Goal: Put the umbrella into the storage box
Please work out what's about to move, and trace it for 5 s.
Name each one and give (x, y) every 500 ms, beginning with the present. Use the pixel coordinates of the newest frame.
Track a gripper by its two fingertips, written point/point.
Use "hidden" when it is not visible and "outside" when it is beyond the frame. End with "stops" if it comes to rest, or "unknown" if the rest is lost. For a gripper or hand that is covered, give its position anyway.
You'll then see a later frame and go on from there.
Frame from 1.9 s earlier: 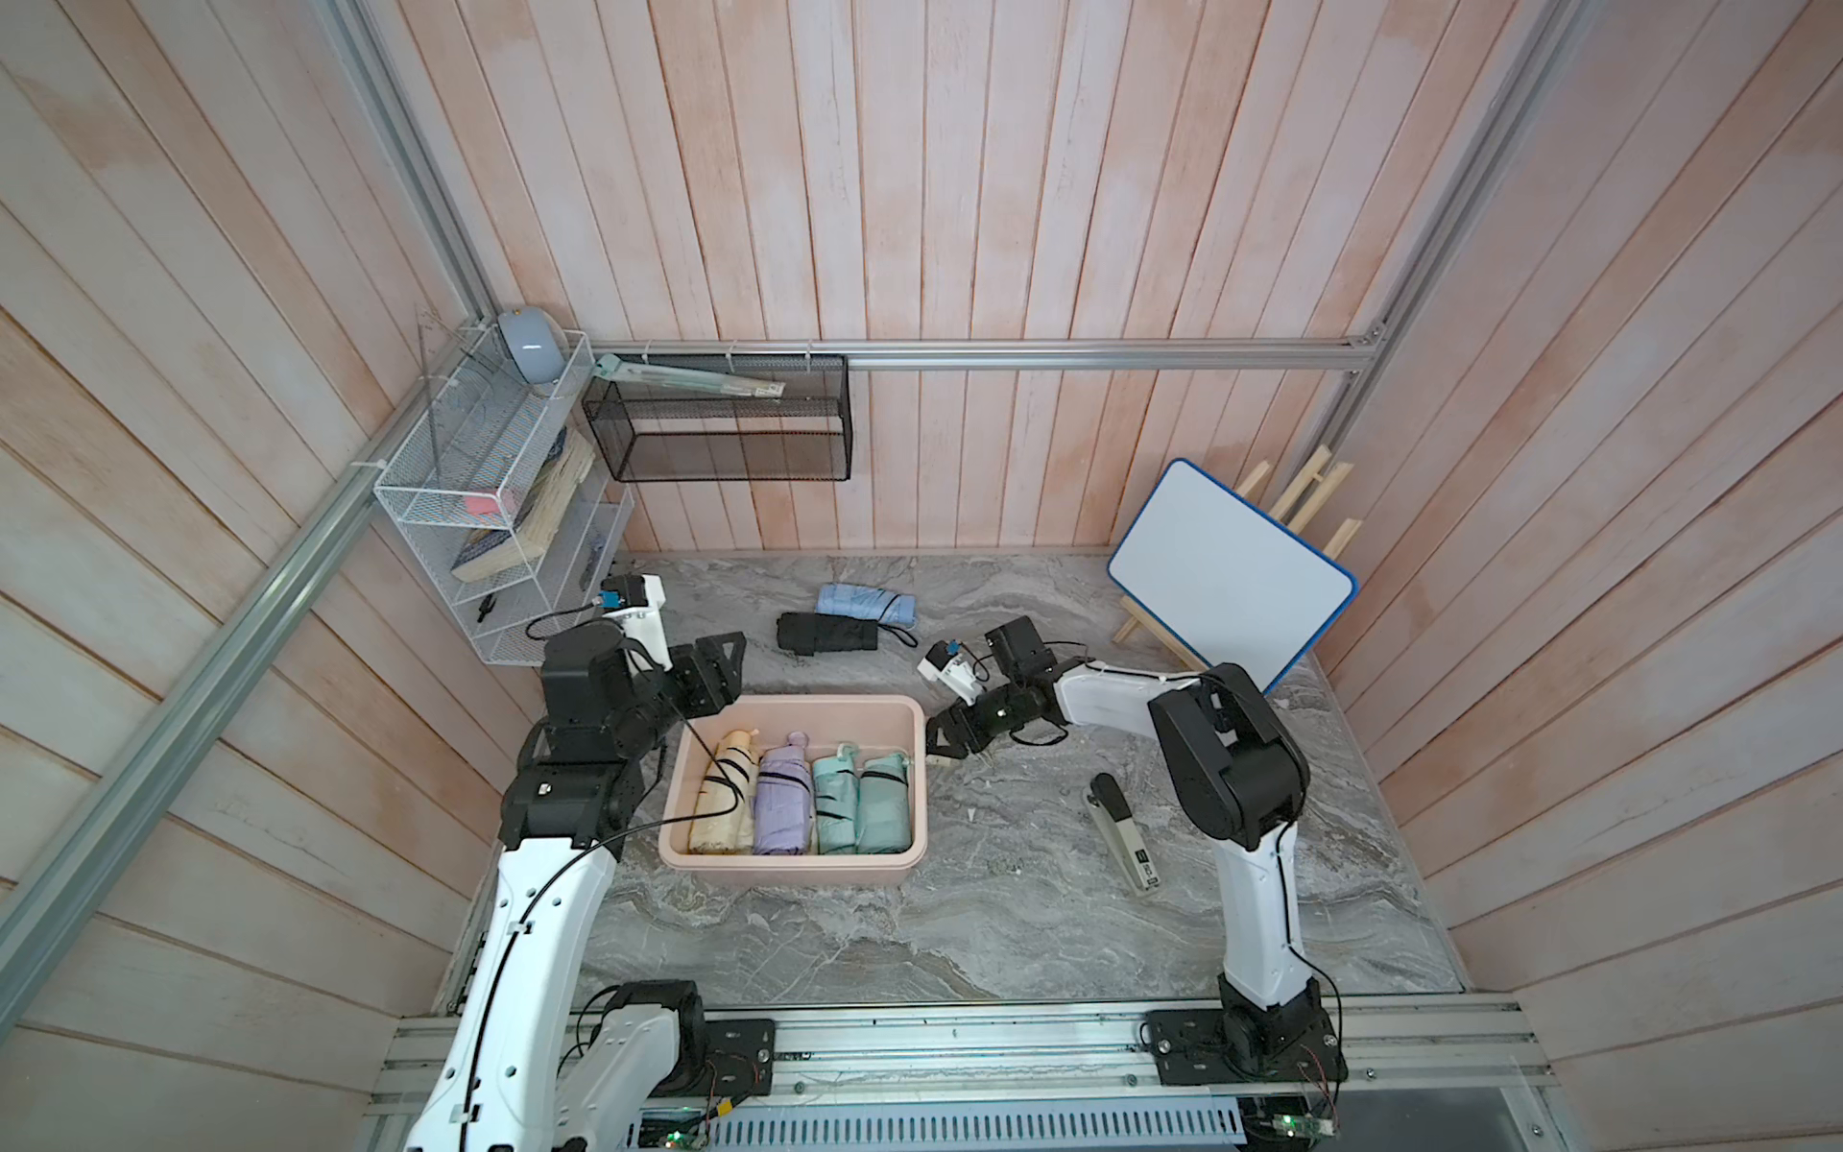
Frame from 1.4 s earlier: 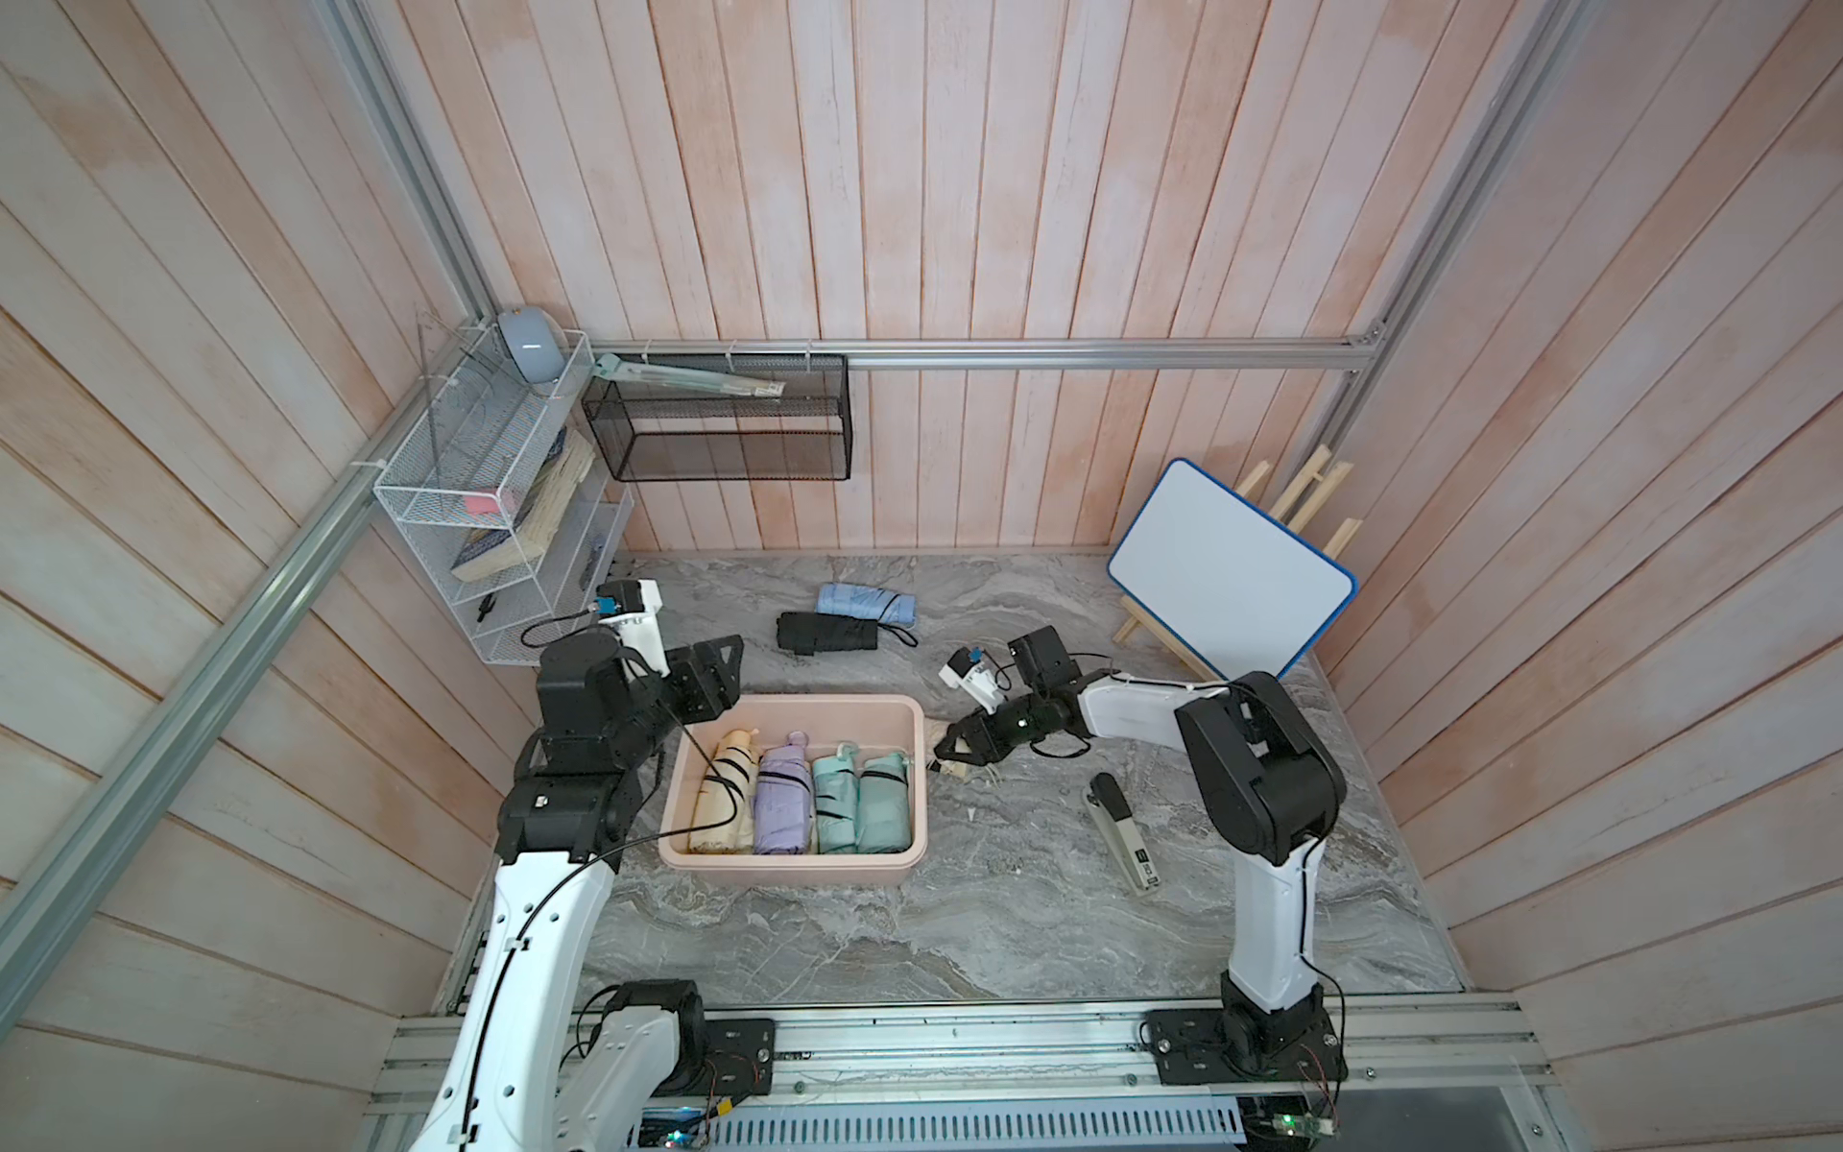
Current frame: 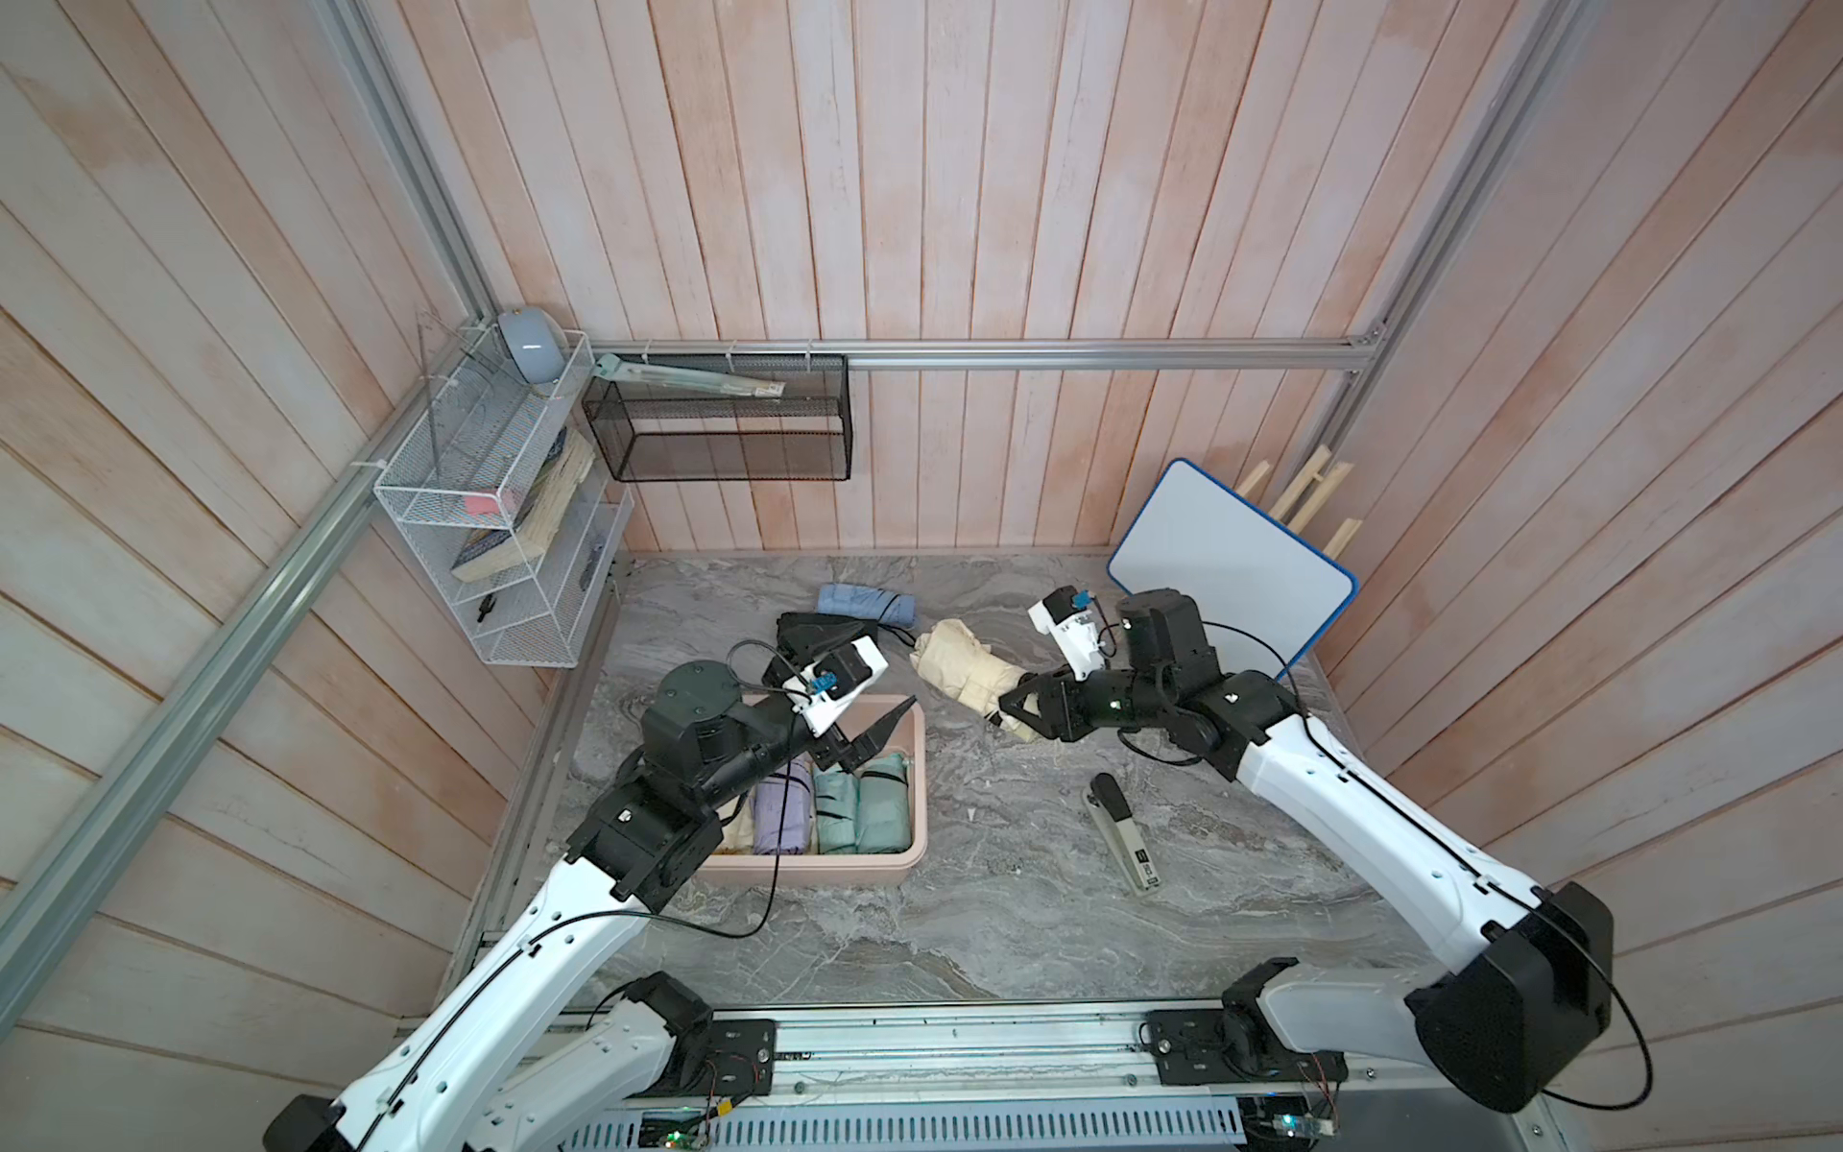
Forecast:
beige folded umbrella: (973, 677) (936, 732) (928, 746) (917, 752) (899, 752) (888, 750) (870, 720) (846, 738) (844, 783) (838, 798) (838, 797)
robot's left gripper: (861, 626)/(911, 699) (914, 686)/(932, 779) (909, 694)/(912, 783) (919, 710)/(912, 801) (906, 722)/(902, 773) (882, 734)/(886, 772) (855, 716)/(882, 739) (838, 753)/(869, 754) (833, 777)/(863, 776) (821, 798)/(862, 795) (804, 781)/(866, 774)
robot's right gripper: (1001, 703)/(1017, 696) (964, 754)/(978, 745) (953, 773)/(965, 761) (942, 767)/(953, 755) (926, 764)/(938, 752) (945, 716)/(983, 685) (1023, 649)/(1078, 641) (1058, 635)/(1111, 636) (1072, 641)/(1120, 641) stops

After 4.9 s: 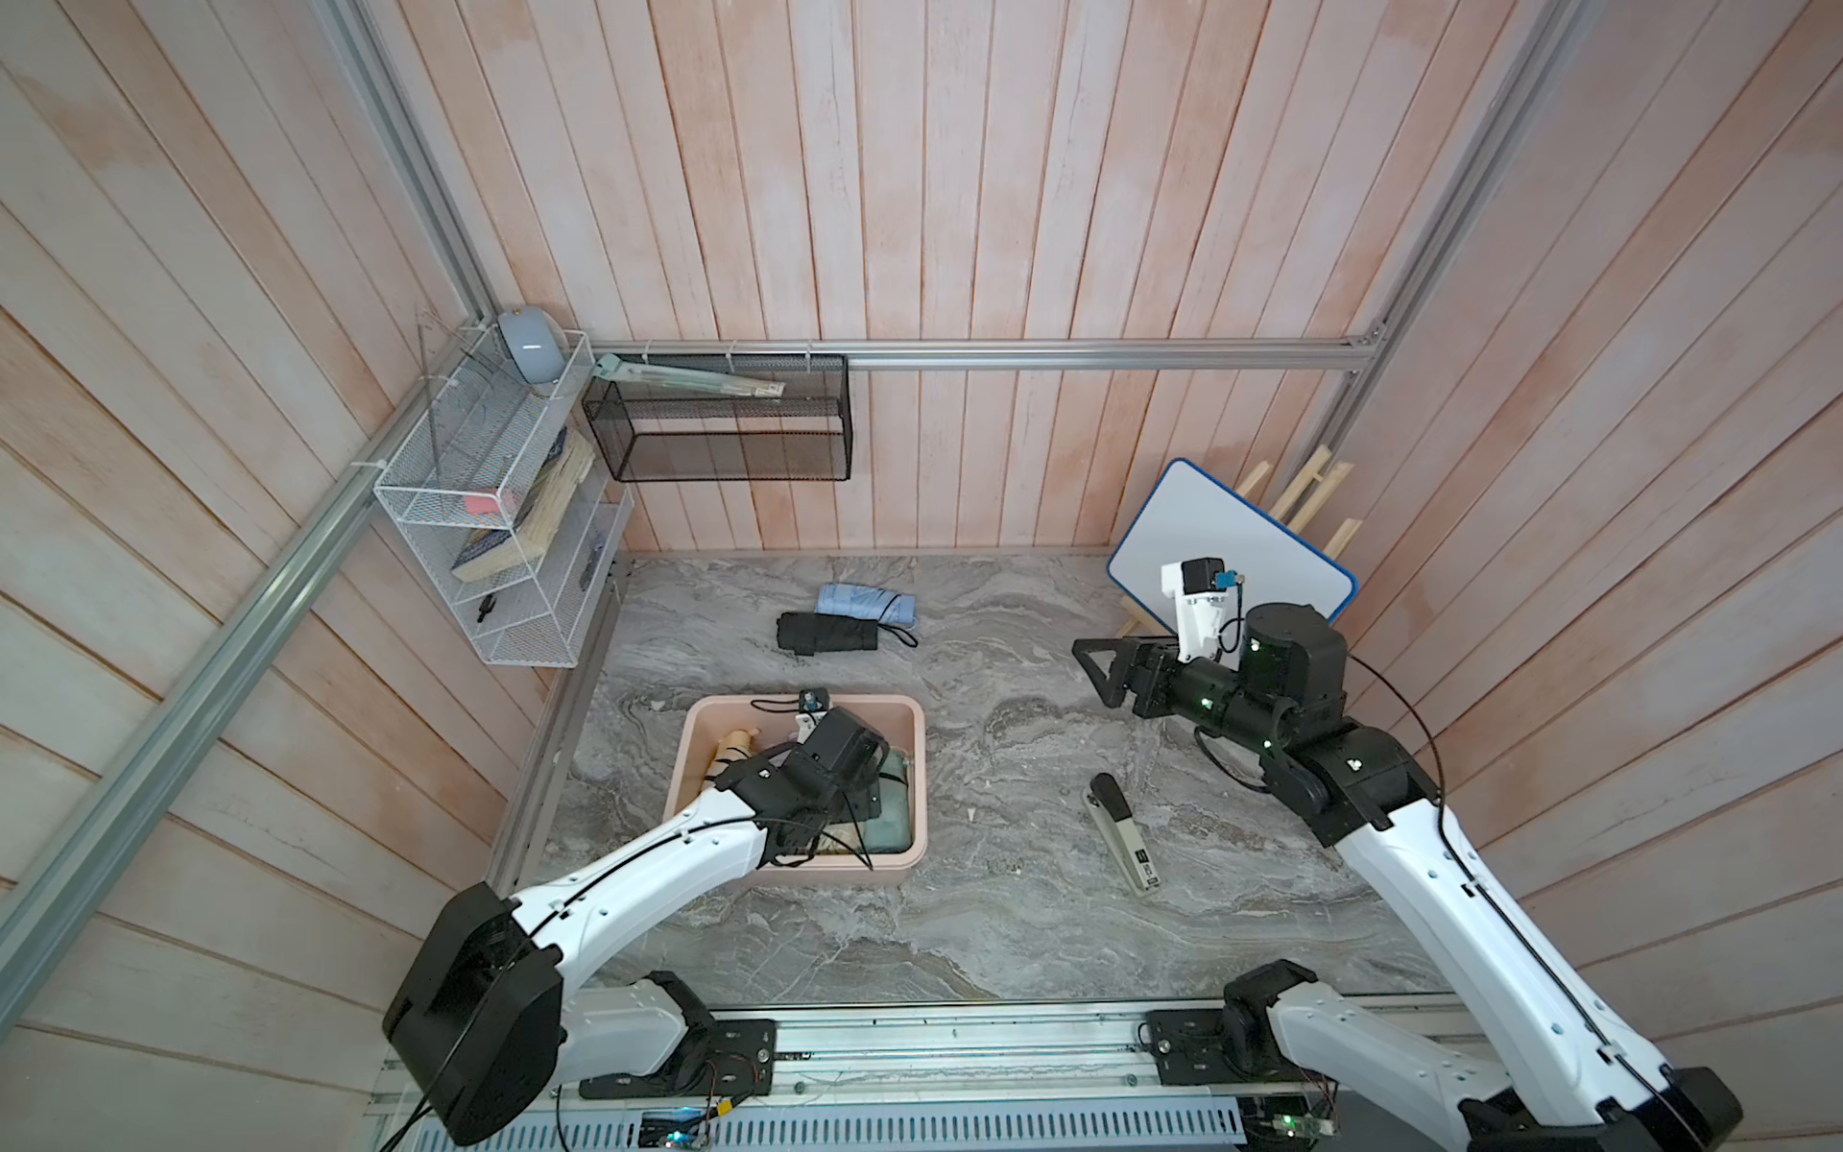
black folded umbrella: (826, 631) (826, 631) (826, 631) (826, 631) (826, 631) (826, 631) (826, 631) (889, 640) (965, 651) stops
robot's left gripper: (805, 787)/(866, 781) (758, 705)/(823, 690) (718, 649)/(787, 634) (700, 598)/(763, 579) (724, 612)/(771, 589) (741, 605)/(782, 588) (772, 620)/(799, 610) (831, 624)/(849, 620) (922, 648)/(939, 646) (929, 621)/(954, 622) (841, 540)/(876, 534)
robot's right gripper: (1075, 645)/(1122, 642) (1034, 615)/(1072, 626) (964, 606)/(996, 626) (926, 595)/(961, 592) (942, 613)/(977, 597) (957, 605)/(993, 589) (964, 612)/(999, 597) (973, 613)/(1009, 602) (1009, 608)/(1045, 620) (1018, 598)/(1052, 619) (928, 591)/(959, 600)

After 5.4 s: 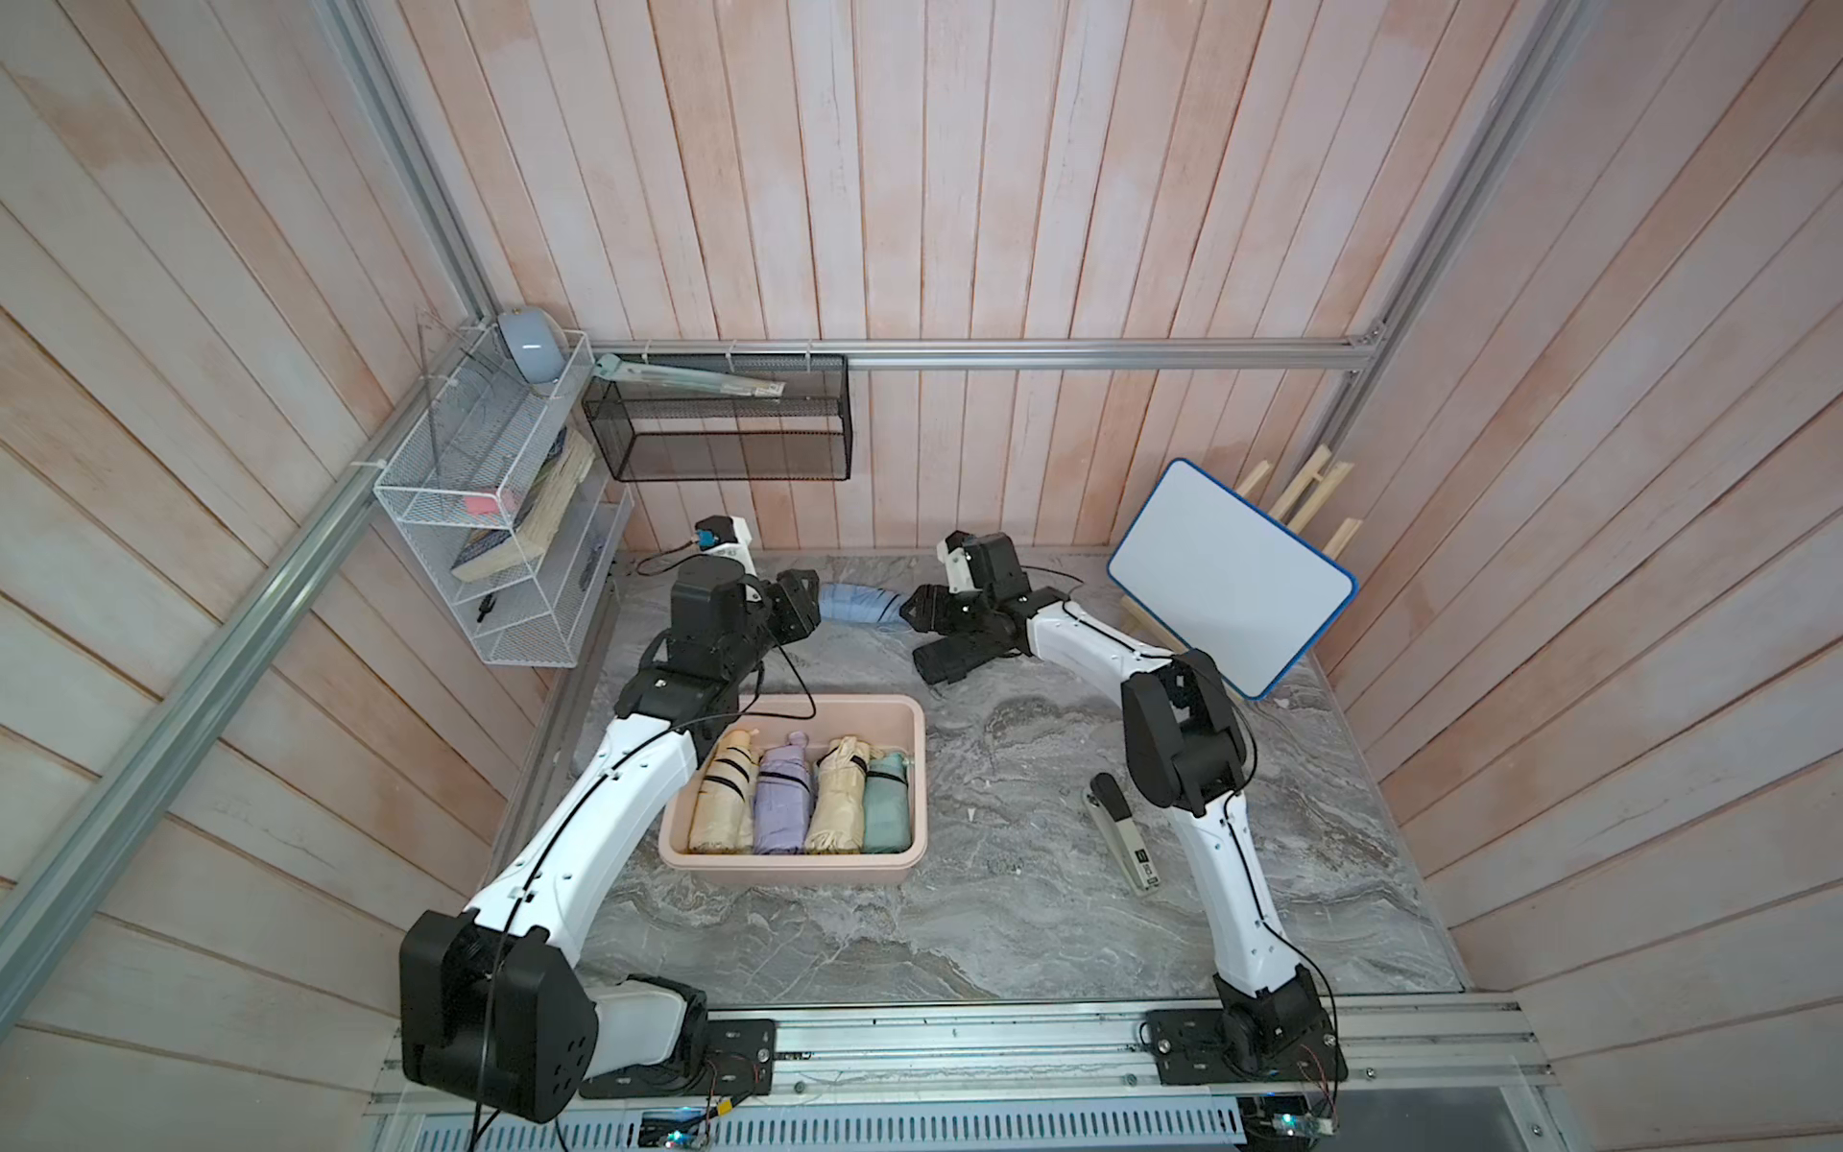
black folded umbrella: (965, 651) (965, 662) (975, 662) (982, 662) (982, 662) (982, 662) (982, 662) (982, 666) (990, 668) (997, 671) (962, 680)
pink storage box: (795, 786) (795, 786) (795, 786) (795, 786) (795, 786) (795, 786) (795, 786) (795, 786) (795, 786) (799, 786) (833, 787)
robot's left gripper: (778, 589)/(815, 576) (728, 631)/(769, 613) (698, 666)/(741, 643) (641, 695)/(691, 664) (617, 724)/(669, 689) (619, 729)/(672, 694) (620, 729)/(673, 695) (621, 734)/(677, 704) (644, 743)/(700, 724) (685, 736)/(703, 731) (711, 744)/(723, 741)
robot's right gripper: (898, 612)/(928, 616) (896, 653)/(929, 653) (937, 660)/(981, 656) (975, 626)/(1032, 615) (976, 624)/(1033, 617) (955, 638)/(1006, 616) (953, 665)/(996, 642) (951, 671)/(980, 655) (966, 673)/(992, 662) (970, 661)/(1000, 660) (936, 665)/(968, 667)

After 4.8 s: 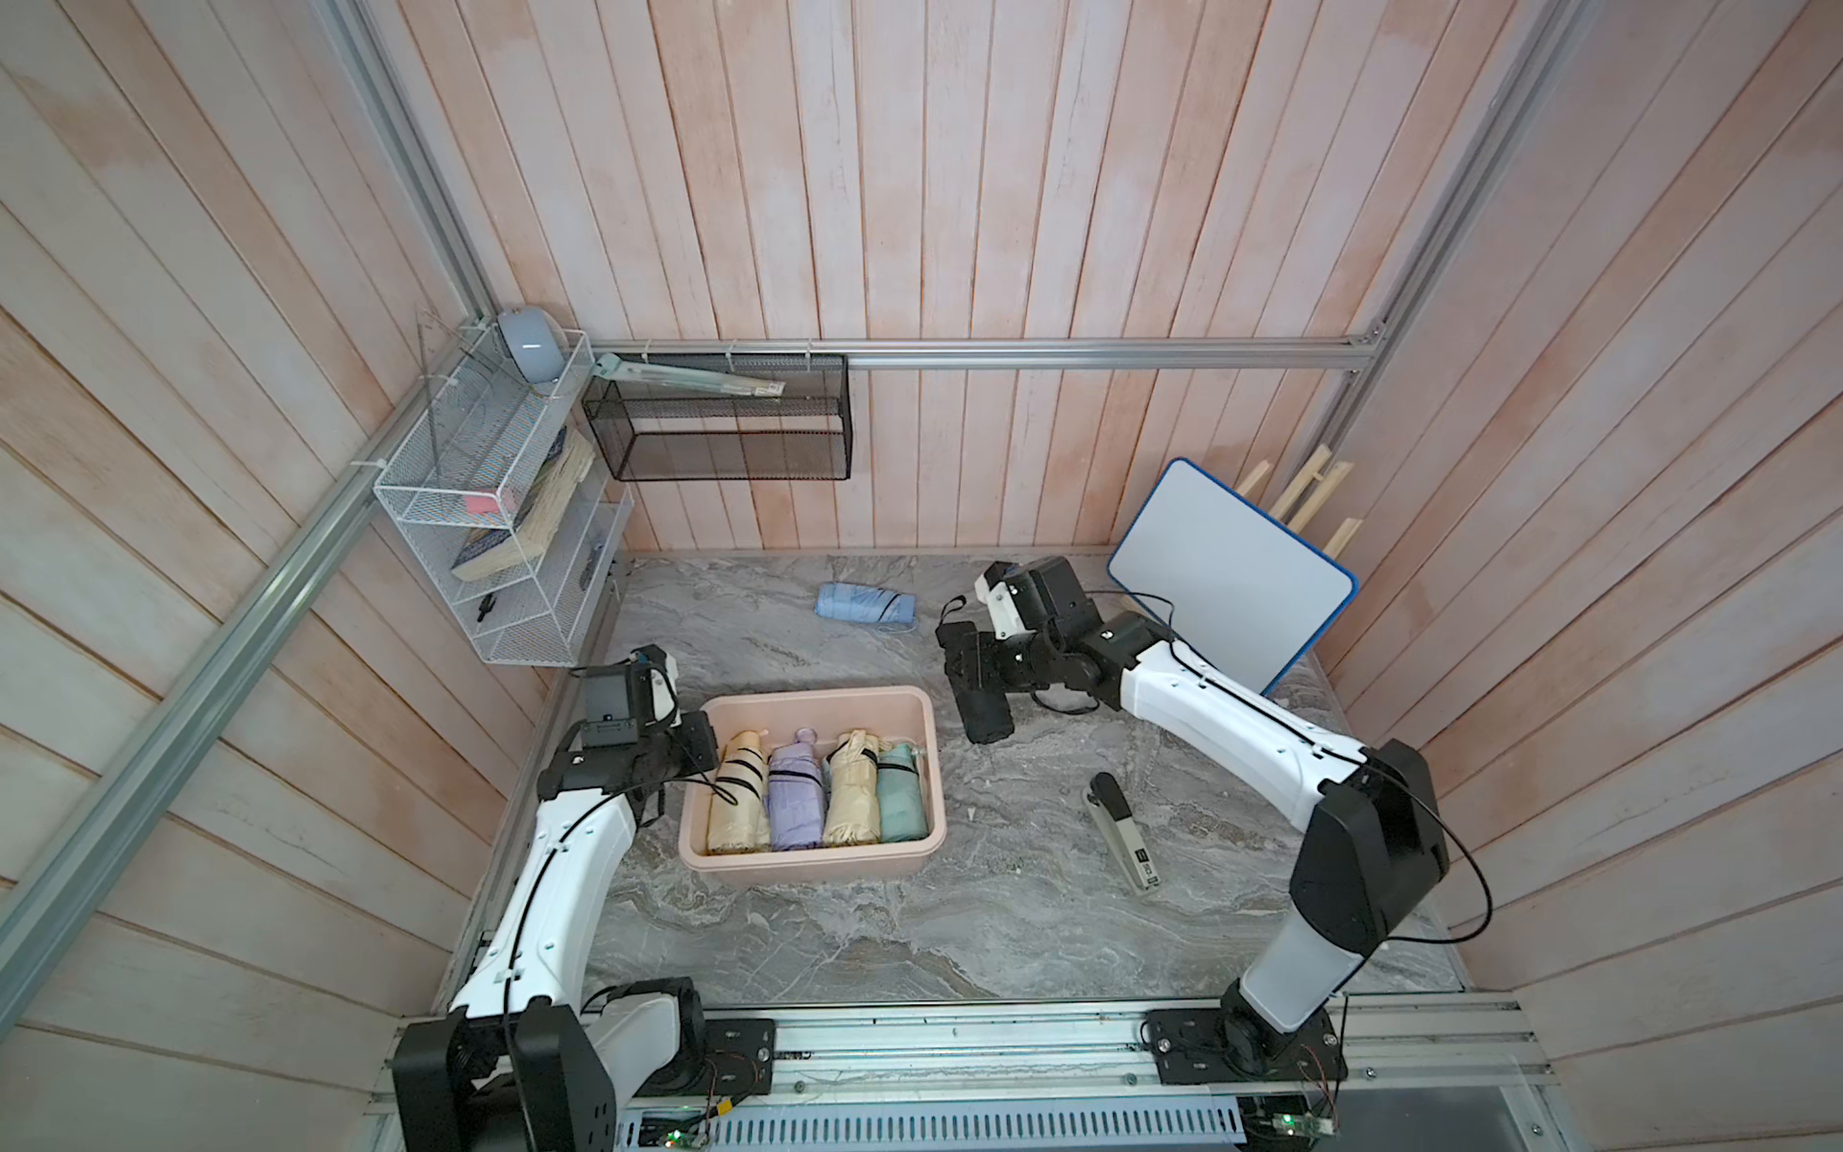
beige folded umbrella: (852, 789) (888, 794) (901, 792) stops
black folded umbrella: (973, 680) (950, 697) (939, 760) (950, 778) stops
pink storage box: (812, 783) (855, 790) (875, 792) stops
cream umbrella with black stripes: (740, 792) (774, 805) (795, 809) stops
lavender folded umbrella: (795, 792) (828, 801) (847, 804) stops
mint green folded umbrella: (901, 792) (935, 794) (953, 789) hidden hidden hidden hidden hidden hidden hidden hidden
robot's left gripper: (697, 739)/(709, 735) (733, 756)/(744, 751) (744, 763)/(756, 757) (747, 764)/(758, 758) (749, 764)/(760, 758) (725, 725)/(777, 701) (749, 630)/(797, 611) (784, 610)/(823, 594) (798, 599)/(829, 584) (820, 593)/(842, 580) (832, 595)/(835, 593)
robot's right gripper: (946, 668)/(977, 669) (905, 677)/(937, 678) (908, 742)/(943, 737) (905, 760)/(956, 750) (903, 719)/(962, 705) (962, 608)/(1016, 609) (995, 580)/(1041, 581) (1010, 585)/(1055, 585) (1017, 598)/(1059, 600) stops

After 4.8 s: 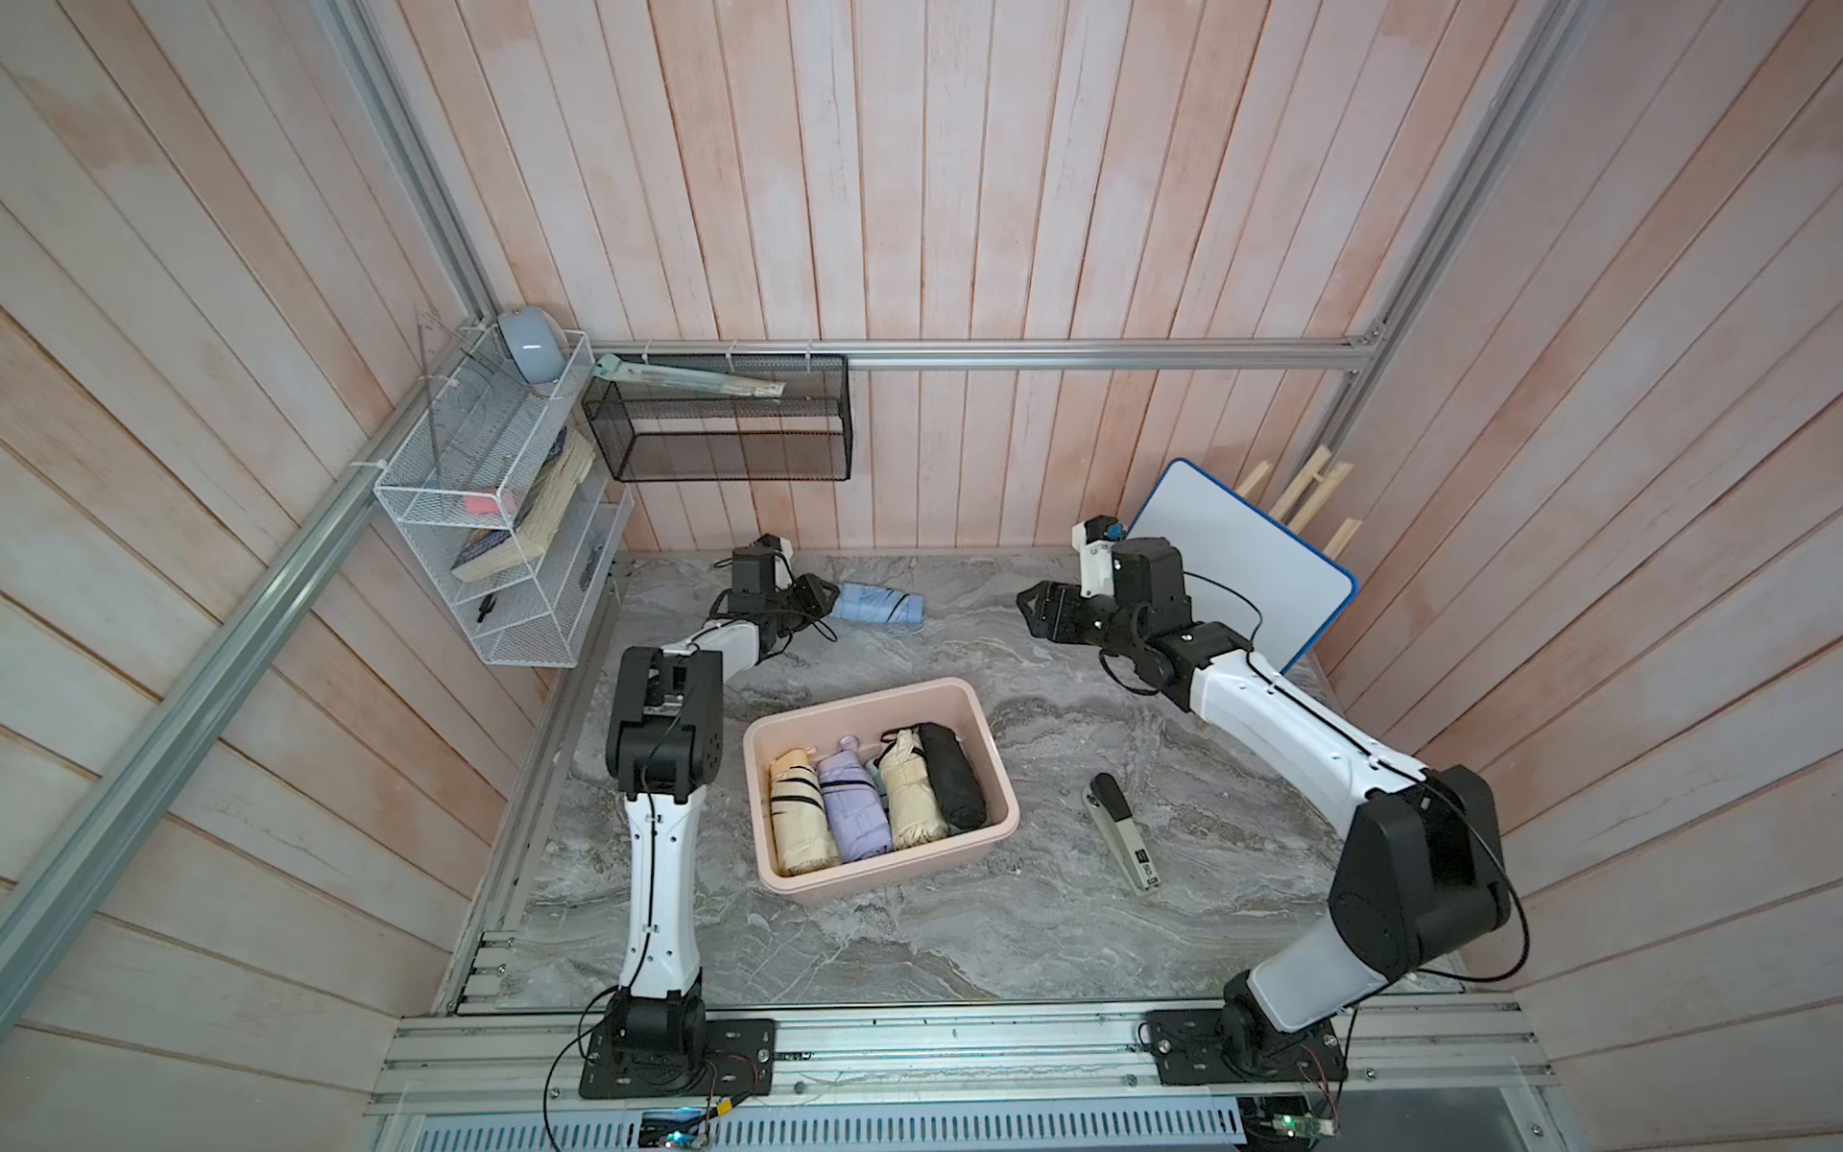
blue folded umbrella: (875, 605) (874, 608) (872, 611) (872, 611) (872, 611) (889, 618) (911, 628) (932, 637) (933, 641) (929, 644) (964, 665)
robot's left gripper: (826, 596)/(839, 588) (836, 609)/(837, 608) (841, 644)/(852, 631) (817, 572)/(844, 557) (843, 612)/(868, 598) (885, 615)/(897, 610) (914, 636)/(933, 629) (835, 565)/(861, 554) (806, 585)/(836, 570) (790, 587)/(822, 571) (786, 589)/(819, 573)
robot's right gripper: (1018, 598)/(1059, 602) (1018, 603)/(1058, 608) (1010, 593)/(1046, 605) (1010, 596)/(1046, 607) (1006, 594)/(1043, 606) (1006, 597)/(1043, 609) (1007, 596)/(1048, 616) (953, 601)/(993, 627) (927, 603)/(969, 627) (916, 620)/(960, 632) (949, 643)/(990, 645)

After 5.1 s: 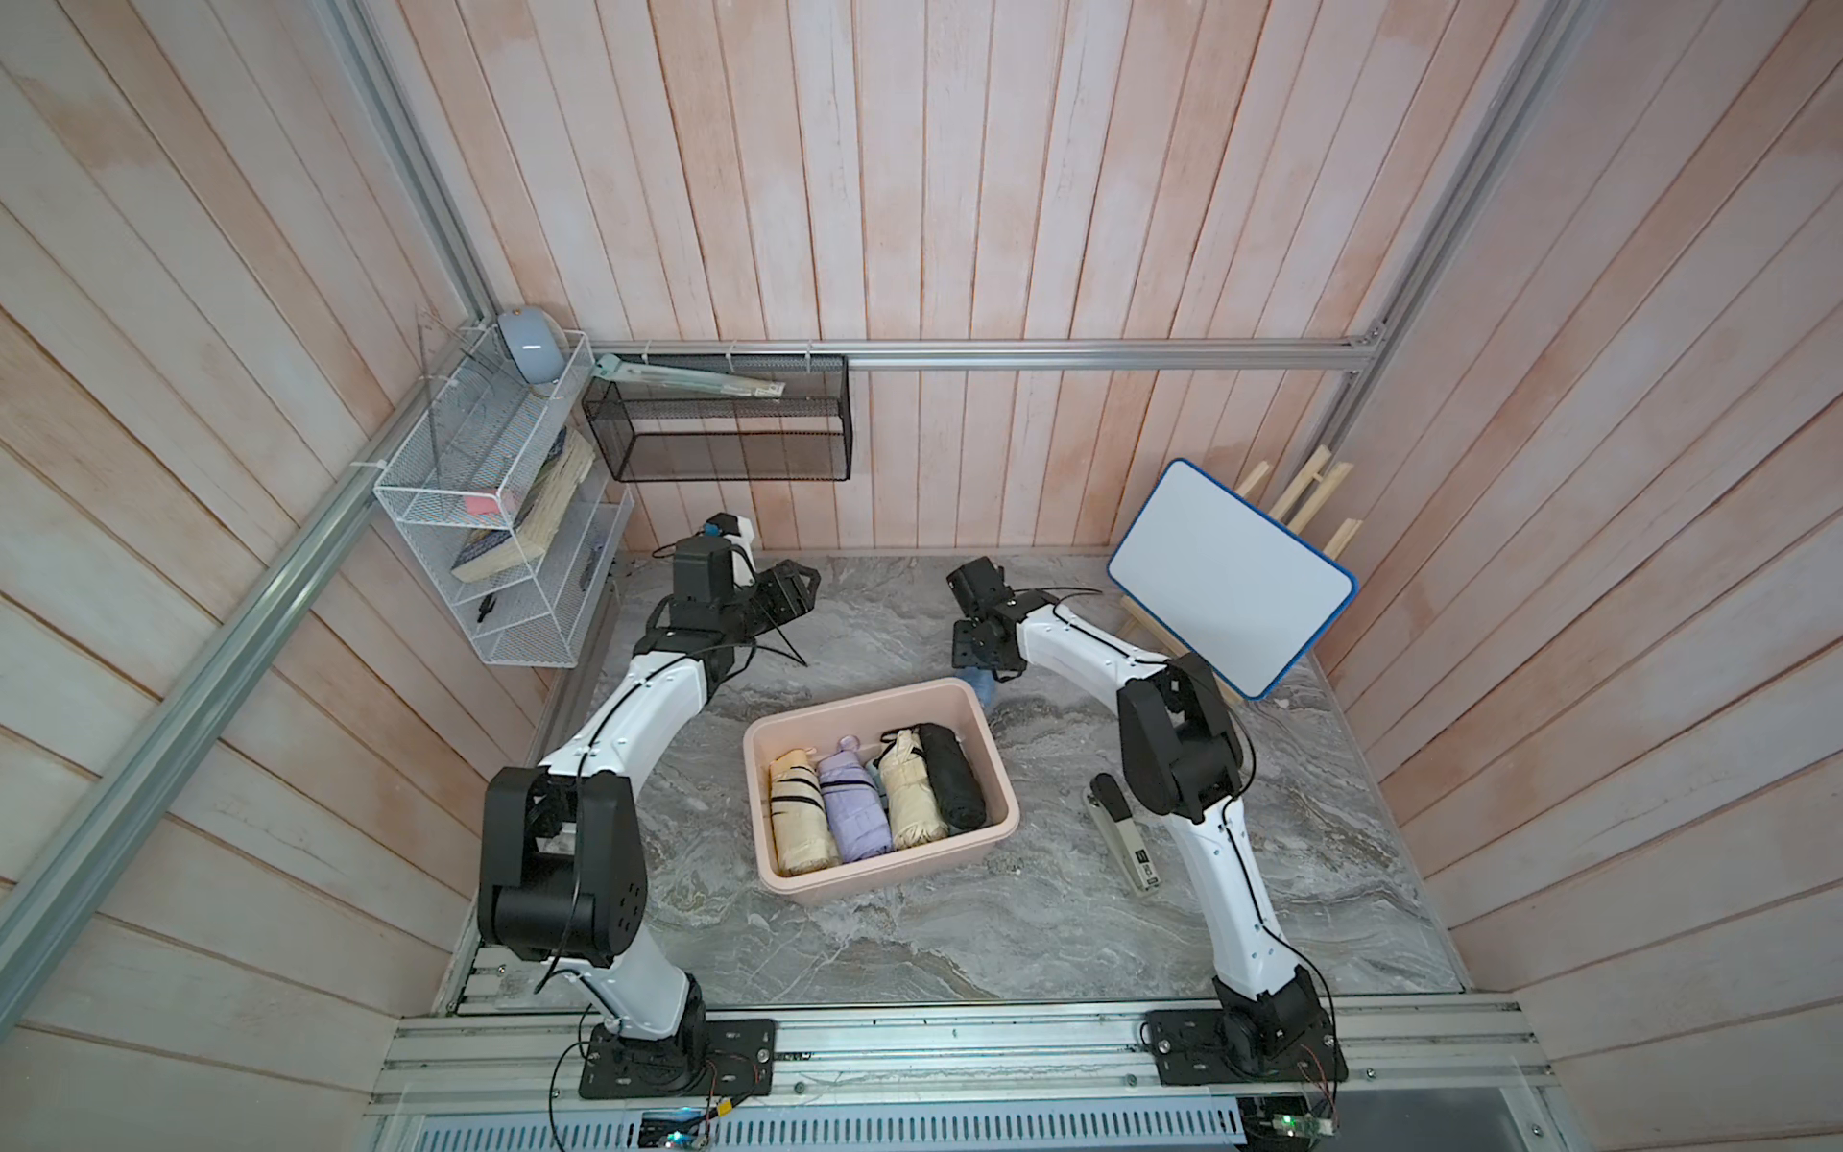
blue folded umbrella: (976, 671) (1002, 685) (1028, 683) (970, 697) (913, 711) (870, 780) (858, 798) (873, 792) stops
robot's left gripper: (784, 590)/(817, 574) (767, 606)/(802, 590) (733, 674)/(765, 648) (727, 732)/(760, 702) (733, 760)/(766, 730) (747, 789)/(775, 766) (773, 794)/(790, 782) (792, 779)/(818, 761) (694, 687)/(764, 656) (644, 712)/(714, 692) (678, 715)/(746, 710)
robot's right gripper: (963, 652)/(1001, 654) (993, 658)/(1023, 662) (1017, 649)/(1046, 653) (1029, 622)/(1059, 625) (893, 686)/(922, 682) (846, 759)/(873, 753) (823, 775)/(860, 769) (876, 703)/(924, 696) (1146, 681)/(1221, 694) (1181, 716)/(1251, 727) (1177, 699)/(1248, 706)

